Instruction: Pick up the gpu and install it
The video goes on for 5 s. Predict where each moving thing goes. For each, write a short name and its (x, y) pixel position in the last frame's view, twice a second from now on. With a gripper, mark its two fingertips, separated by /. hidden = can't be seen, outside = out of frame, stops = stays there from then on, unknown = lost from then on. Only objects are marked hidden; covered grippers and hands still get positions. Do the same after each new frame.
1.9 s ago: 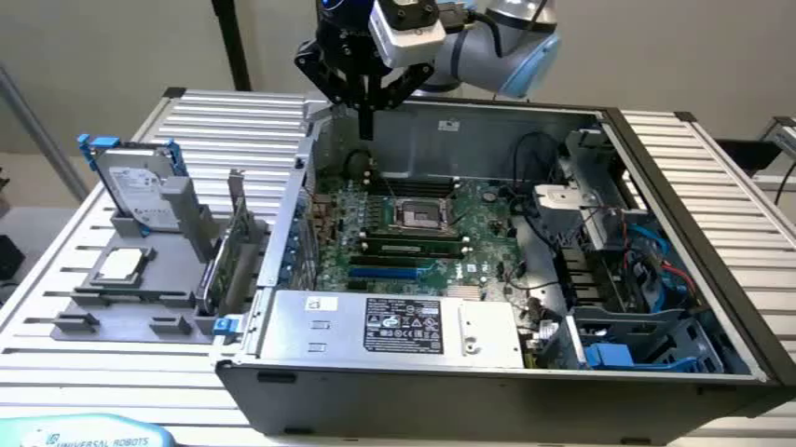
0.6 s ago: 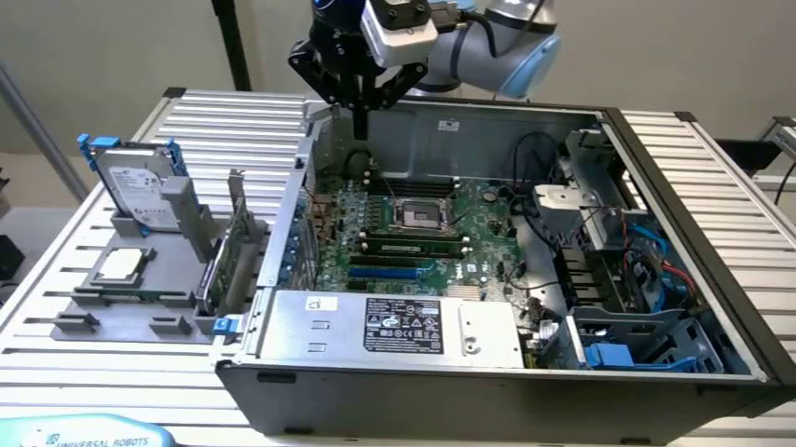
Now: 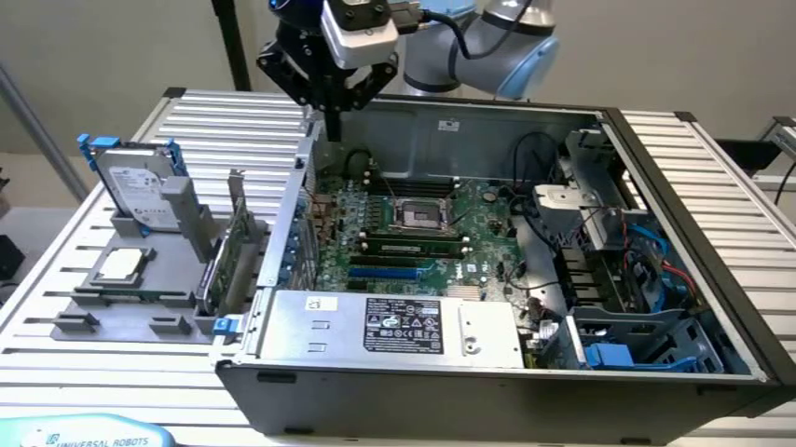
black two-finger gripper: (330, 140)/(338, 140) (307, 143)/(316, 143) (284, 145)/(293, 146) (261, 148)/(270, 149) (244, 151)/(253, 152) (226, 153)/(235, 155) (209, 156)/(218, 157) (192, 159)/(200, 160) (192, 159)/(200, 160) (189, 159)/(203, 160) (184, 159)/(208, 160)

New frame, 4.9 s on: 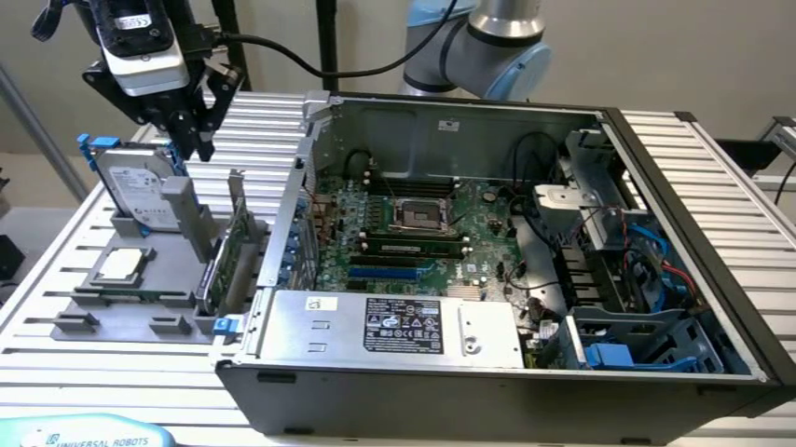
black two-finger gripper: (185, 159)/(206, 160) (179, 159)/(213, 162) (177, 161)/(217, 165) (179, 168)/(219, 171) (182, 174)/(222, 178) (185, 180)/(224, 184) (188, 187)/(226, 190) (191, 193)/(228, 197) (194, 200)/(230, 203) (197, 206)/(233, 210) (197, 214)/(233, 218)

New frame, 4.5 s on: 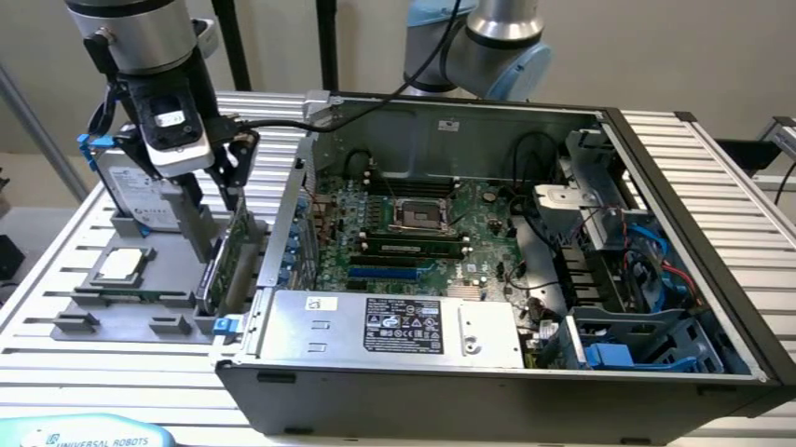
black two-finger gripper: (197, 206)/(233, 210) (197, 214)/(233, 218) (198, 221)/(233, 225) (199, 229)/(233, 233) (200, 236)/(233, 239) (201, 242)/(233, 245) (202, 248)/(234, 250) (205, 252)/(236, 254) stops

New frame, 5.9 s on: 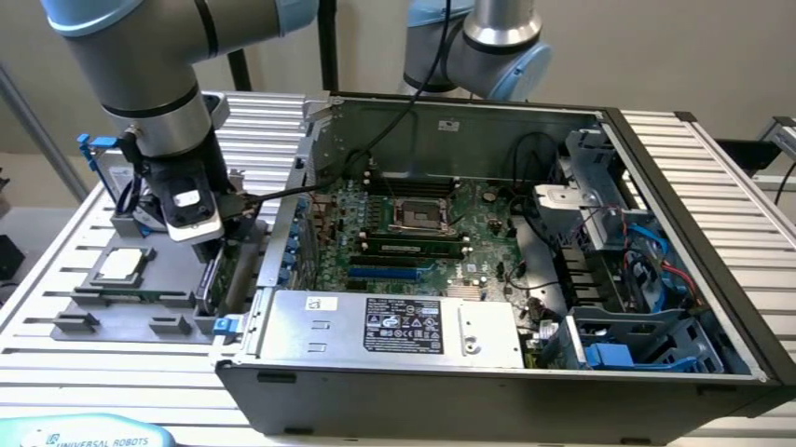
green graphics card: (224, 260) (223, 260) (222, 261) (222, 262) (221, 262) (221, 262) (219, 259) (215, 253) (212, 246) (209, 239) (205, 232)
black two-finger gripper: (214, 256)/(230, 257) (215, 256)/(229, 257) (215, 256)/(228, 257) (216, 257)/(228, 258) (216, 257)/(229, 258) (216, 256)/(228, 257) (214, 252)/(226, 254) (210, 244)/(223, 246) (206, 235)/(220, 237) (203, 227)/(217, 229) (199, 219)/(214, 221)

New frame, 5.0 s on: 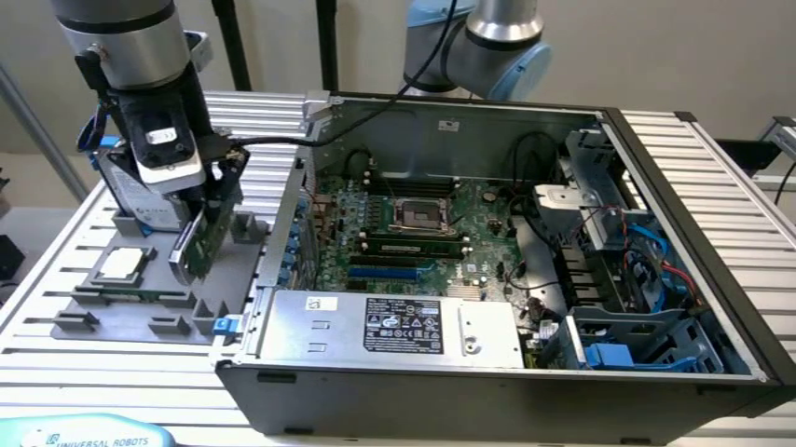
green graphics card: (205, 232) (206, 217) (207, 202) (208, 187) (209, 172) (219, 157) (237, 144) (261, 142) (284, 142) (308, 143) (332, 145)
black two-finger gripper: (199, 219)/(214, 221) (199, 202)/(214, 205) (198, 186)/(215, 188) (198, 169)/(216, 172) (198, 153)/(216, 156) (208, 136)/(228, 138) (228, 121)/(249, 124) (252, 120)/(274, 122) (277, 121)/(298, 124) (303, 123)/(323, 125) (329, 125)/(349, 127)

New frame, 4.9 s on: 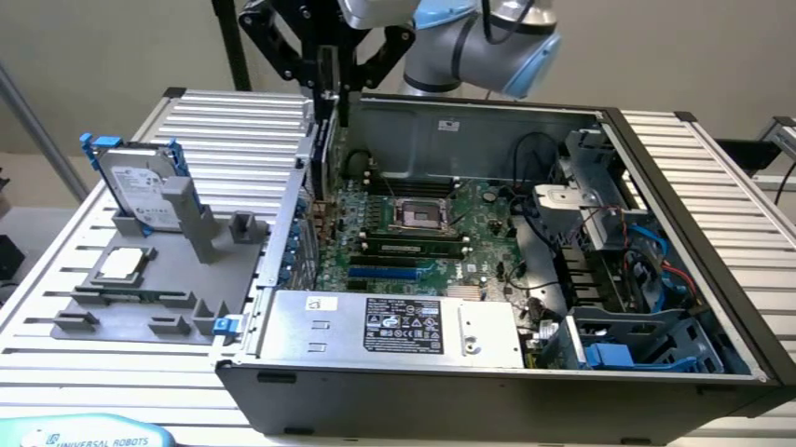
green graphics card: (327, 144) (352, 147) (379, 151) (404, 155) (425, 158) (434, 161) (442, 165) (448, 167) stops
black two-finger gripper: (323, 124)/(343, 127) (349, 128)/(369, 130) (373, 132)/(394, 134) (396, 136)/(417, 138) (416, 140)/(437, 142) (425, 142)/(446, 145) (434, 145)/(455, 147) (439, 147)/(460, 149) stops

